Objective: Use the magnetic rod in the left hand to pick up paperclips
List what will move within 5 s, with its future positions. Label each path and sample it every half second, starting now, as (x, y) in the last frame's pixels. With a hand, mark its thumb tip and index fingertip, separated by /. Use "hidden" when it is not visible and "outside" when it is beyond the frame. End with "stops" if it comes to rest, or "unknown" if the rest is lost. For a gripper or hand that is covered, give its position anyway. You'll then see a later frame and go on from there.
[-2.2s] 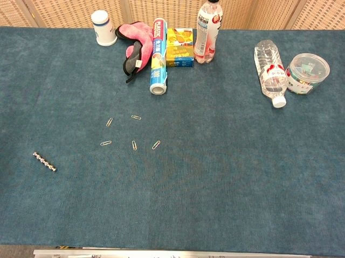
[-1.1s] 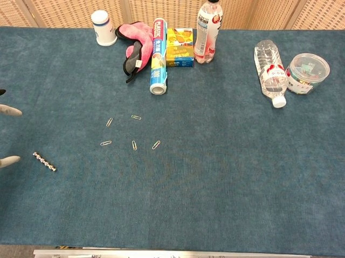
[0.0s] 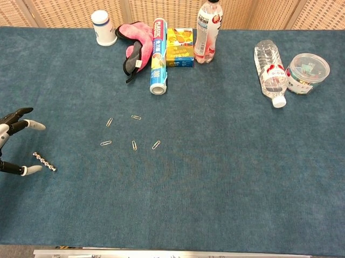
silver beaded magnetic rod: (45, 162) (45, 162) (45, 162) (47, 154) (48, 153) (49, 149) (50, 146) stops
left robot hand: (42, 168)/(45, 128) (46, 170)/(50, 133) (46, 169)/(49, 134) (51, 157)/(50, 123) (51, 159)/(52, 124) (54, 153)/(54, 119) (57, 148)/(56, 116) (53, 154)/(55, 129) (56, 155)/(58, 133) (58, 153)/(58, 135) (58, 151)/(58, 138)

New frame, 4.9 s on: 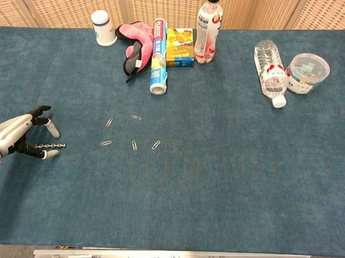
silver beaded magnetic rod: (50, 146) (50, 146) (50, 146) (50, 146) (50, 146) (51, 143) (52, 138) (56, 133) (74, 130) (91, 134) (102, 138)
left robot hand: (58, 152)/(58, 137) (58, 150)/(57, 140) (58, 149)/(57, 141) (57, 149)/(56, 143) (57, 148)/(56, 143) (57, 145)/(55, 141) (55, 140)/(54, 136) (58, 135)/(57, 131) (74, 133)/(74, 128) (92, 137)/(91, 132) (103, 140)/(102, 136)

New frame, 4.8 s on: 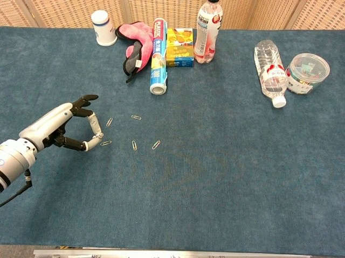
silver beaded magnetic rod: (99, 137) (107, 141) (109, 141) (108, 141) (108, 134) (111, 125) (112, 121) (112, 118) (122, 124) (134, 133) (140, 142)
left robot hand: (100, 138)/(99, 134) (108, 143)/(107, 139) (112, 143)/(111, 139) (110, 143)/(109, 139) (110, 136)/(109, 132) (112, 127)/(111, 122) (113, 124)/(112, 119) (114, 120)/(112, 116) (123, 125)/(123, 121) (136, 135)/(135, 131) (142, 144)/(141, 139)

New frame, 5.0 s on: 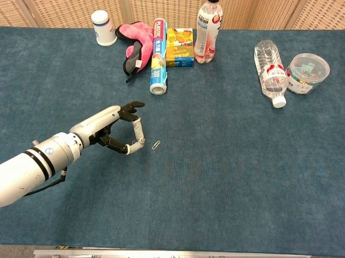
silver beaded magnetic rod: (140, 142) (142, 144) (142, 145) (140, 146) (140, 145) (139, 145) (133, 140) (104, 130) (82, 131) (85, 134) (94, 147)
metal paperclip: hidden hidden hidden hidden hidden hidden hidden hidden (75, 135) (82, 136) (86, 138)
metal paperclip: hidden hidden hidden hidden hidden hidden hidden hidden (78, 134) (85, 135) (87, 134)
metal paperclip: (134, 145) (134, 145) (134, 145) (134, 145) (134, 145) (135, 145) hidden hidden (79, 133) (85, 135) (89, 135)
left robot hand: (142, 144)/(141, 139) (144, 146)/(142, 141) (143, 148)/(142, 143) (142, 148)/(140, 143) (142, 147)/(140, 143) (142, 148)/(140, 143) (136, 142)/(135, 137) (105, 133)/(104, 127) (80, 130)/(80, 126) (75, 127)/(80, 113) (48, 113)/(53, 94)

